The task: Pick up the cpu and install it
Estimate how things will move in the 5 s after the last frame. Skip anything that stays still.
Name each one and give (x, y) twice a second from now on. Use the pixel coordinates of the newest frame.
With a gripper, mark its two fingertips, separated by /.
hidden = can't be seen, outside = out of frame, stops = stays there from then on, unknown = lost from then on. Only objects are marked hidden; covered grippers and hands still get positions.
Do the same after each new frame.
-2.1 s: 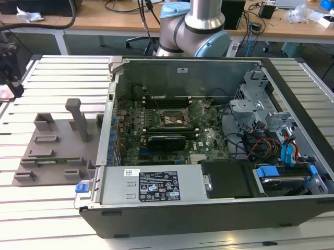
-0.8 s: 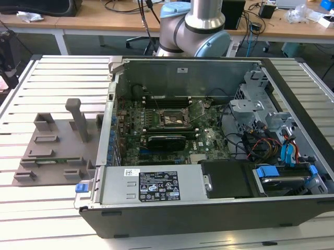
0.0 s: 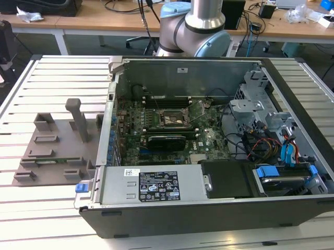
gripper: (10, 82)/outside (8, 78)/outside (6, 76)/outside (4, 73)/outside (2, 69)/outside outside outside outside outside outside outside

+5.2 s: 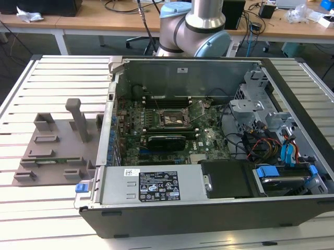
gripper: outside outside outside outside outside outside outside outside outside (3, 24)/outside (12, 29)/outside

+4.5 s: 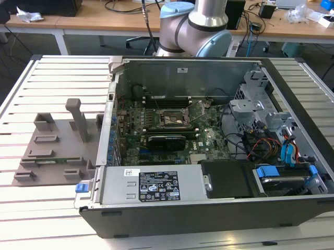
silver square cpu: hidden (0, 23) (1, 27) (4, 31) (7, 34) (11, 37) (15, 39) (18, 43) (23, 46) (27, 48) (32, 48)
gripper: (3, 24)/outside (12, 29)/outside (16, 31)/outside (21, 35)/outside (26, 38)/outside (30, 41)/outside (33, 44)/(4, 44) (37, 47)/(8, 47) (41, 50)/(12, 50) (44, 52)/(16, 52) (49, 53)/(21, 53)

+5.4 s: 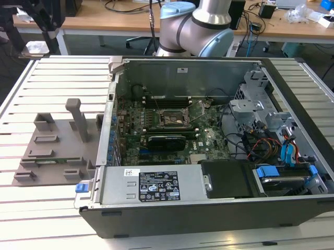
silver square cpu: (36, 49) (43, 49) (52, 50) (60, 50) (66, 51) (75, 51) (79, 52) (84, 52) (87, 53) (92, 53) (95, 55)
gripper: (54, 53)/(26, 54) (60, 54)/(32, 54) (66, 54)/(39, 55) (77, 55)/(49, 55) (83, 55)/(56, 56) (90, 56)/(63, 56) (95, 56)/(68, 57) (99, 56)/(72, 57) (102, 57)/(75, 57) (106, 57)/(80, 58) (110, 58)/(83, 59)

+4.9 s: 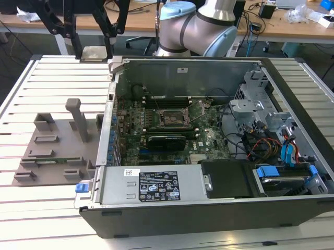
silver square cpu: (94, 54) (99, 56) (105, 59) (111, 63) (115, 65) (119, 68) (122, 70) (126, 72) (130, 74) (132, 75) (136, 77)
gripper: (109, 58)/(83, 58) (113, 59)/(87, 60) (118, 62)/(92, 63) (125, 67)/(100, 68) (128, 69)/(103, 70) (131, 72)/(107, 72) (135, 74)/(111, 74) (139, 76)/(115, 76) (142, 78)/(119, 78) (145, 79)/(121, 79) (148, 81)/(125, 81)

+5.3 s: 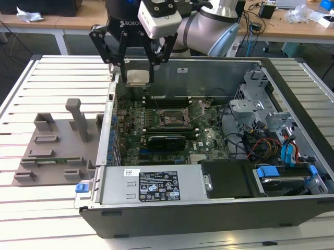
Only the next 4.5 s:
silver square cpu: (138, 78) (141, 79) (144, 81) (147, 82) (149, 83) (152, 85) (154, 86) (156, 87) (158, 88) (159, 89)
gripper: (150, 81)/(127, 82) (153, 83)/(130, 83) (156, 84)/(133, 85) (158, 85)/(136, 86) (161, 86)/(138, 87) (163, 88)/(141, 88) (165, 89)/(143, 89) (167, 90)/(145, 91) (168, 91)/(147, 92) (170, 92)/(149, 92)

